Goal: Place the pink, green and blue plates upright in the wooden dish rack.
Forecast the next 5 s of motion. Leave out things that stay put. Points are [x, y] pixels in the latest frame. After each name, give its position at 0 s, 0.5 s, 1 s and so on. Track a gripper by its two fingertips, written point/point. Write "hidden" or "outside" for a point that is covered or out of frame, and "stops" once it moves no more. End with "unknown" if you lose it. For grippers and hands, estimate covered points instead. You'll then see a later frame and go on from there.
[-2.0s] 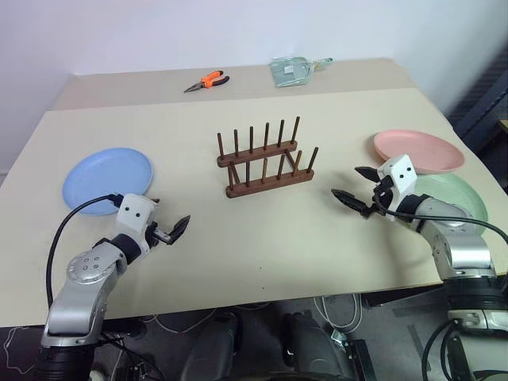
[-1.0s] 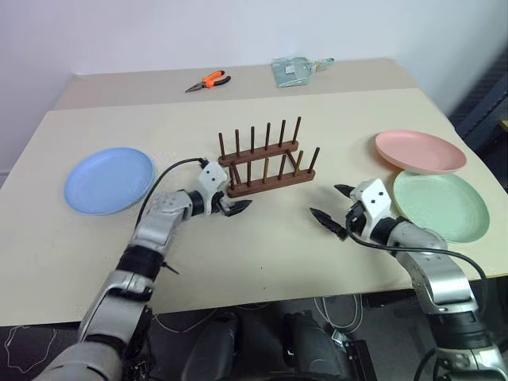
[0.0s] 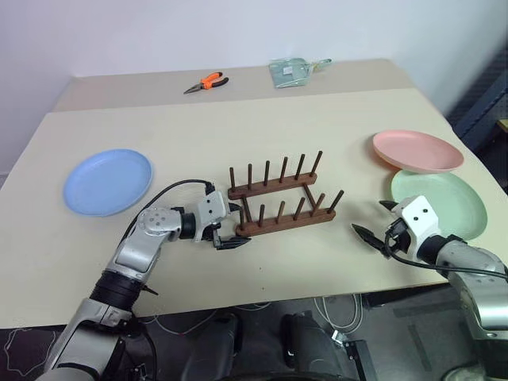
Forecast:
wooden dish rack: [286, 198] [286, 198] [287, 176] [283, 174] [280, 172] stops
pink plate: [420, 152] [420, 152] [420, 152] [420, 152] [420, 152] [421, 128] [344, 79] [331, 123] [328, 132] [325, 140] [325, 142]
green plate: [441, 205] [441, 205] [441, 205] [441, 205] [441, 205] [441, 205] [441, 205] [441, 205] [442, 204] [443, 203] [437, 117]
left gripper: [242, 207]/[252, 239] [228, 256]/[229, 260] [247, 211]/[249, 213] [250, 215]/[252, 217] [254, 218]/[256, 221] [252, 222]/[253, 225] [245, 216]/[246, 218] [249, 217]/[251, 220] [253, 219]/[254, 222] stops
right gripper: [352, 224]/[379, 202] [327, 237]/[329, 234] [314, 205]/[317, 202] [358, 190]/[361, 185] [402, 175]/[405, 168] [417, 161]/[420, 155] [339, 112]/[349, 108] [329, 144]/[340, 140] [357, 176]/[369, 170] [385, 208]/[399, 200] [399, 132]/[412, 128]

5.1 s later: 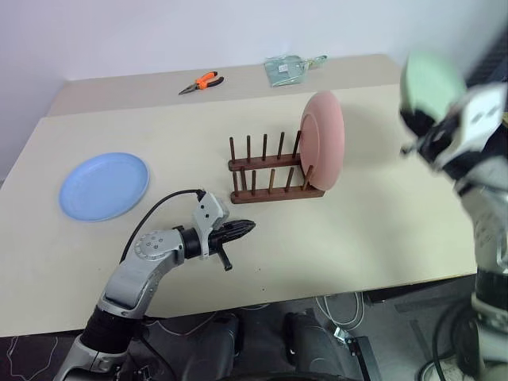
green plate: [435, 95] [322, 43] [272, 109] [281, 139] [281, 142] [283, 144] [285, 144] [282, 144] [278, 143] [278, 143] [286, 144]
blue plate: [108, 182] [108, 182] [108, 182] [108, 182] [108, 182] [107, 183] [112, 177] [153, 143] [195, 107] [193, 104] [206, 60]
left gripper: [254, 222]/[256, 225] [238, 204]/[239, 206] [227, 201]/[229, 203] [228, 201]/[229, 203] [151, 175]/[174, 173] [85, 165]/[117, 164] [77, 191]/[82, 200] [108, 150]/[113, 157] [112, 96]/[122, 94] [29, 73]/[56, 55] [139, 184]/[165, 188]
right gripper: [401, 111]/[414, 109] [332, 16]/[340, 16] [269, 84]/[275, 83] [276, 97]/[281, 96] [244, 123]/[256, 93] [214, 150]/[231, 96] [208, 171]/[219, 119] [209, 176]/[217, 131] [203, 172]/[203, 143] [202, 166]/[199, 160] [199, 96]/[210, 90]

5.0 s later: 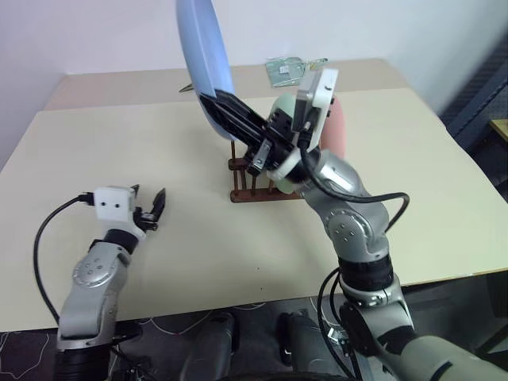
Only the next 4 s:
green plate: [286, 144] [288, 144] [294, 144] [296, 145] [300, 145] [300, 145] [297, 147] [287, 145] [284, 145]
blue plate: [206, 60] [227, 115] [237, 144] [241, 147] stops
left gripper: [139, 184]/[165, 188] [164, 185]/[189, 191] [177, 187]/[201, 195] [191, 190]/[213, 199] [213, 189]/[234, 202] [228, 203]/[248, 218] [237, 213]/[255, 229] [224, 215]/[242, 231] [173, 212]/[193, 224]
right gripper: [199, 96]/[210, 90] [219, 119]/[229, 117] [230, 126]/[241, 121] [248, 129]/[269, 103] [295, 175]/[316, 139] [304, 181]/[314, 165] [307, 185]/[310, 182] [324, 198]/[327, 195] [356, 196]/[357, 193]

